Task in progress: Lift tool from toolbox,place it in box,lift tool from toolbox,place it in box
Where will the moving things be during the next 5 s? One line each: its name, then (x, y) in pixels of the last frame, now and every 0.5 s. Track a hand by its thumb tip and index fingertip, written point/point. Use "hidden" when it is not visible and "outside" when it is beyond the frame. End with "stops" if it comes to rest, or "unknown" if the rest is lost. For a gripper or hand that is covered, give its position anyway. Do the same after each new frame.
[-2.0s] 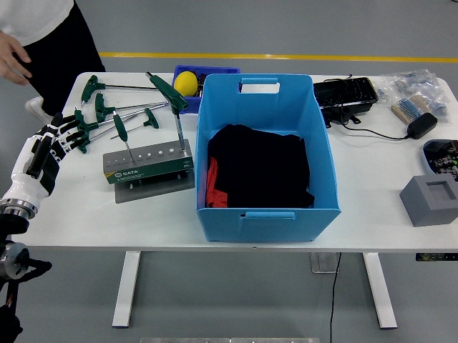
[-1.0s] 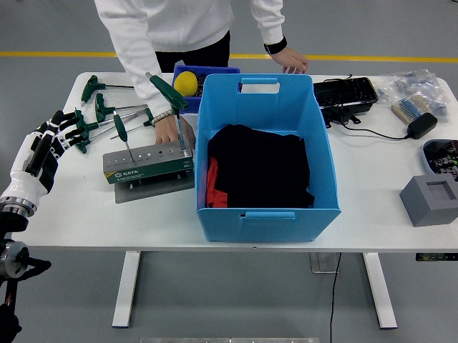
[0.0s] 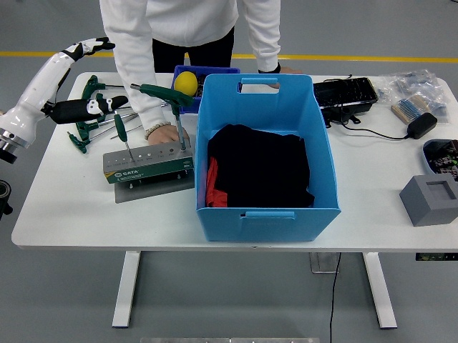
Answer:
large green T-handle hex key: (171, 113) (173, 113) (173, 113) (173, 113) (173, 113) (174, 113) (176, 114) (179, 106) (182, 86) (185, 67) (205, 76)
light blue plastic bin with cloth lining: (265, 157) (265, 157) (265, 157) (265, 157) (265, 157) (265, 157) (265, 157) (265, 157) (265, 157) (265, 157) (284, 161)
white and black robot hand: (127, 99)/(114, 46) (170, 125)/(172, 66) (182, 122)/(188, 74) (188, 129)/(185, 91) (189, 129)/(180, 90) (192, 128)/(178, 91) (194, 126)/(178, 91) (199, 114)/(180, 79) (202, 92)/(184, 54) (201, 66)/(185, 31) (223, 70)/(207, 38)

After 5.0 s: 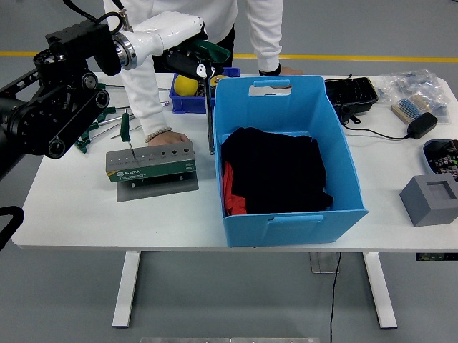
large green T-handle hex key: (205, 76) (198, 53) (237, 67) (258, 104) (260, 144) (269, 165) (238, 207) (203, 186) (203, 186) (214, 157) (250, 146)
light blue plastic bin with cloth lining: (284, 161) (286, 161) (267, 159) (258, 158) stops
white and black robot hand: (223, 70)/(207, 38) (206, 50)/(198, 14) (252, 61)/(239, 26) (274, 100)/(264, 65) (276, 144)/(270, 112) (294, 141)/(288, 123) (308, 134)/(303, 116) (266, 106)/(261, 81) (165, 79)/(149, 66) (88, 95)/(84, 105) (91, 129)/(103, 145)
human hand with bracelet on the left: (190, 142)/(181, 151) (190, 142)/(181, 151) (190, 142)/(181, 151) (190, 142)/(181, 151) (190, 142)/(181, 151) (190, 142)/(181, 151) (190, 142)/(181, 151) (190, 142)/(181, 151) (190, 142)/(181, 151) (185, 142)/(172, 149) (175, 142)/(157, 147)
human hand with watch on the right: (275, 87)/(301, 77) (268, 91)/(283, 94) (260, 86)/(267, 93) (256, 83)/(264, 90) (255, 84)/(267, 89) (250, 81)/(266, 86) (248, 80)/(266, 85) (270, 74)/(296, 72) (235, 172)/(241, 192) (240, 154)/(242, 164) (260, 131)/(265, 141)

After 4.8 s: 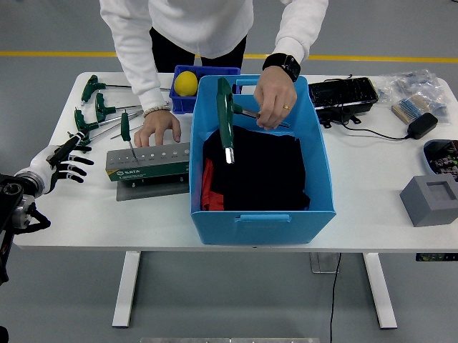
large green T-handle hex key: (238, 117) (267, 190) stops
small green T-handle hex key: (128, 135) (127, 136) (127, 136) (132, 134) (137, 106) (173, 84) (237, 111) (262, 143) (295, 196) stops
white and black robot hand: (82, 134)/(91, 149) (104, 121)/(122, 139) (119, 119)/(139, 139) (132, 111)/(152, 131) (130, 81)/(157, 102) (159, 47)/(186, 75) (235, 69)/(251, 103) (274, 112)/(271, 129) (288, 134)/(275, 128) (223, 73)/(216, 62) (85, 114)/(97, 117)
human hand with bracelet on the left: (177, 141)/(160, 146) (172, 144)/(153, 149) (110, 76)/(89, 84) (87, 9)/(80, 9) outside outside outside outside outside outside outside
human hand with watch on the right: (258, 113)/(260, 124) (263, 159)/(273, 165) (245, 84)/(253, 99) (208, 37)/(214, 39) (147, 31)/(154, 36) (27, 52)/(33, 57) outside outside outside outside outside

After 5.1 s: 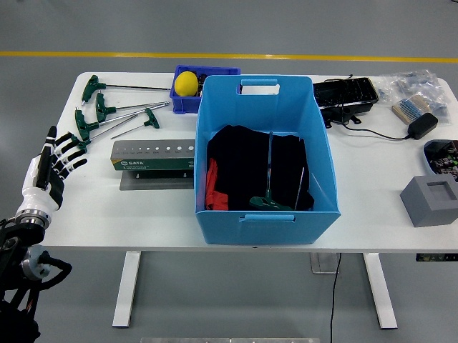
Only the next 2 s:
white and black robot hand: (54, 127)/(71, 134) (44, 106)/(69, 111) (79, 111)/(99, 119) (79, 108)/(94, 109) (67, 104)/(83, 103)

